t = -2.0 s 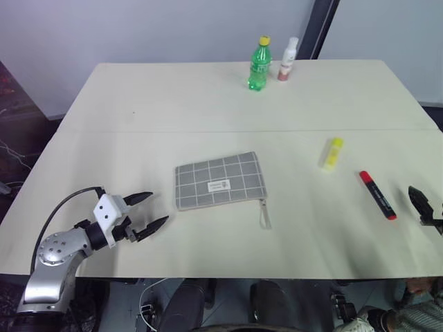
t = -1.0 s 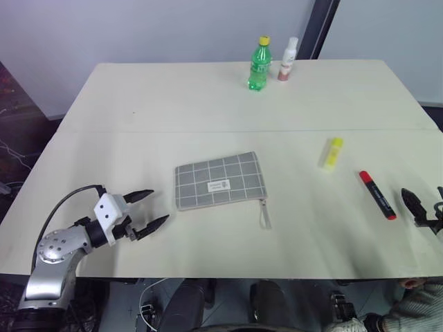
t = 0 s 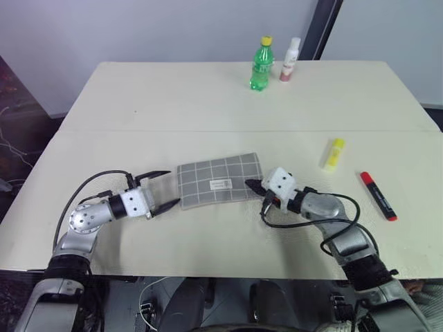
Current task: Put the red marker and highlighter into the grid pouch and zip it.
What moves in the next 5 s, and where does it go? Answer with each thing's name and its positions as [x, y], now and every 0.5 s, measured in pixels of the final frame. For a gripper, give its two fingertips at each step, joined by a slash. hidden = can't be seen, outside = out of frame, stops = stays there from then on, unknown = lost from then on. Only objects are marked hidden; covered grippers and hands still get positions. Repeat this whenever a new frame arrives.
gray grid pouch: [220, 181] [222, 182] [223, 182] [225, 180] [226, 175] [229, 171] [230, 168] [231, 167] [233, 166] [237, 168] [248, 167]
left gripper: [171, 172]/[181, 199] [173, 177]/[180, 205] [185, 175]/[188, 206] [198, 182]/[195, 194] [199, 183]/[195, 190] [204, 183]/[201, 190] [208, 183]/[204, 191] [209, 184]/[205, 192] [211, 185]/[206, 192] [211, 184]/[206, 191] [222, 181]/[217, 187]
right gripper: [244, 182]/[246, 180] [248, 184]/[250, 181] [248, 183]/[251, 181] [249, 185]/[251, 183] [259, 198]/[274, 182] [258, 191]/[265, 185] [250, 185]/[253, 183] [250, 184]/[253, 182] [244, 185]/[246, 183] [232, 192]/[234, 189] [225, 190]/[227, 187]

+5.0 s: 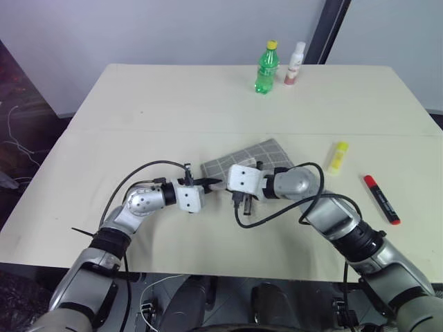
gray grid pouch: [248, 167] [249, 170] [240, 162] [241, 160] [245, 161] [249, 162] [256, 164] [257, 164] [257, 162] [257, 166] [258, 174]
yellow highlighter: [335, 156] [335, 156] [335, 156] [329, 155] [313, 150] [297, 146] [281, 173] [283, 176] [298, 185] [293, 183] [274, 185]
left gripper: [222, 181]/[217, 187] [224, 179]/[219, 187] [215, 173]/[213, 179] [215, 170]/[214, 176] [218, 169]/[217, 175] [222, 169]/[220, 175] [226, 169]/[225, 176] [228, 169]/[226, 175] [228, 170]/[226, 176] [229, 171]/[227, 177] [233, 175]/[230, 181]
right gripper: [225, 190]/[227, 187] [221, 201]/[223, 191] [265, 174]/[287, 162] [294, 155]/[323, 146] [292, 155]/[314, 146] [290, 156]/[305, 146] [282, 183]/[290, 171] [284, 186]/[292, 174] [299, 195]/[306, 183] [293, 192]/[299, 180] [267, 191]/[267, 175]

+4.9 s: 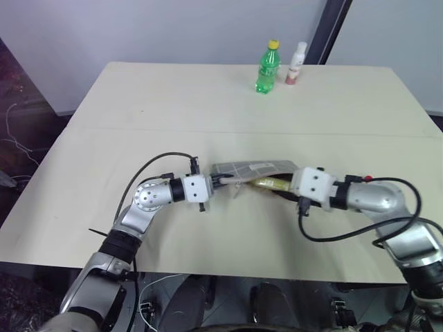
gray grid pouch: [258, 173] [258, 177] [260, 174] [263, 174] [264, 174] [268, 174] [273, 175] [272, 174] [276, 177] [282, 178] [282, 178]
yellow highlighter: [276, 185] [267, 185] hidden hidden hidden hidden hidden hidden hidden hidden hidden
red-capped black marker: [379, 198] [379, 198] hidden hidden [363, 189] [308, 195] [292, 185] [279, 178] hidden hidden hidden
left gripper: [233, 176]/[230, 182] [233, 172]/[230, 178] [230, 172]/[228, 178] [232, 172]/[230, 178] [234, 172]/[231, 178] [237, 172]/[235, 178] [244, 172]/[242, 178] [244, 173]/[242, 180] [250, 177]/[247, 184] [255, 178]/[251, 185] [255, 179]/[250, 186]
right gripper: [270, 190]/[269, 176] [255, 197]/[262, 173] [305, 185]/[328, 155] [342, 198]/[355, 182] [365, 202]/[371, 198] [318, 209]/[324, 200] [292, 188]/[295, 181] [285, 197]/[289, 173] [275, 209]/[288, 190] [252, 196]/[271, 191] [264, 189]/[275, 188]

